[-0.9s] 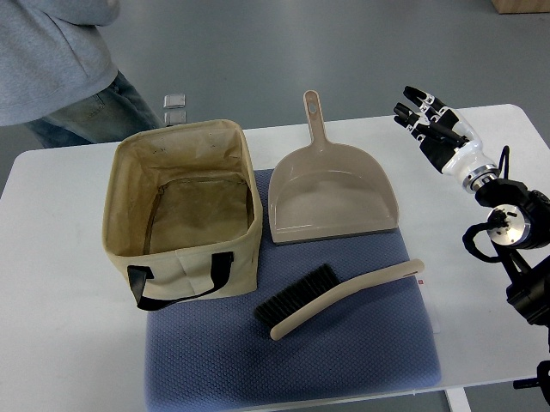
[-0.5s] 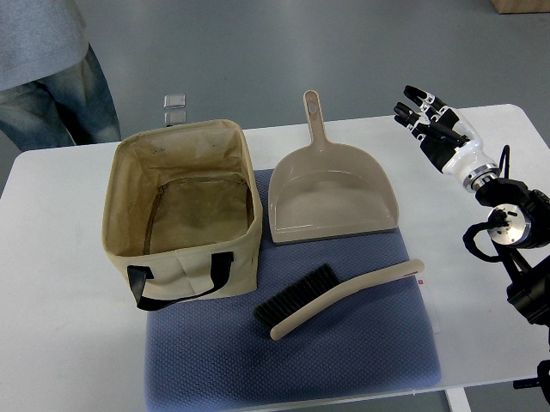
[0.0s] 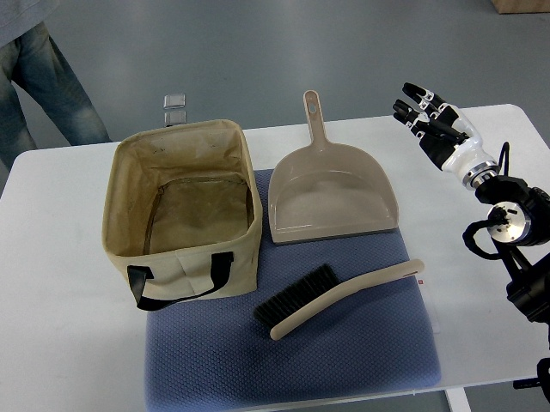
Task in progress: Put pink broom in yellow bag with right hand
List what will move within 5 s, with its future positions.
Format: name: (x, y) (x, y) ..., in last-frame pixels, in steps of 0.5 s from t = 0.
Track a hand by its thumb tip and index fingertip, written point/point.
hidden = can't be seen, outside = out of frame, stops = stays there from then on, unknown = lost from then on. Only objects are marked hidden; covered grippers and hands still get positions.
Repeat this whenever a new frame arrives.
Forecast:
pink hand broom with black bristles: (332, 298) (332, 298) (332, 298) (332, 298) (332, 298) (332, 298) (332, 298) (332, 298) (326, 297) (328, 267) (365, 165)
black and white five-fingered robot hand: (414, 127)/(406, 87) (421, 121)/(411, 81) (422, 118)/(408, 78) (425, 112)/(402, 69) (375, 185)/(356, 145) (373, 257)/(344, 227) (384, 284)/(351, 260) (378, 293)/(345, 271) (369, 288)/(345, 274) (371, 250)/(350, 239) (409, 153)/(392, 140)

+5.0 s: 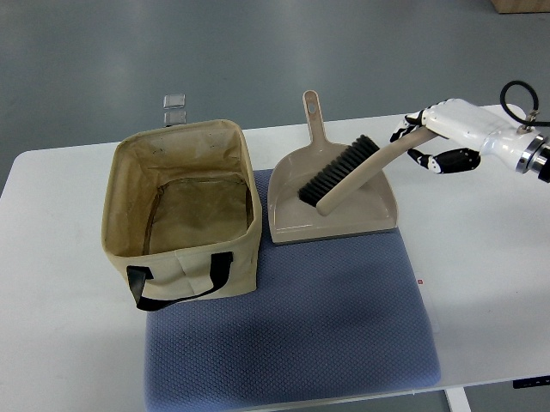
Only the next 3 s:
pink hand broom with black bristles: (365, 166) (289, 131) (247, 158) (208, 192) (189, 197) (191, 200) (192, 203)
black and white five-fingered robot hand: (410, 153)/(393, 140) (335, 109)/(316, 97) (289, 117)/(265, 100) (305, 110)/(285, 75) (348, 104)/(333, 60) (389, 120)/(378, 80) (430, 137)/(423, 99)

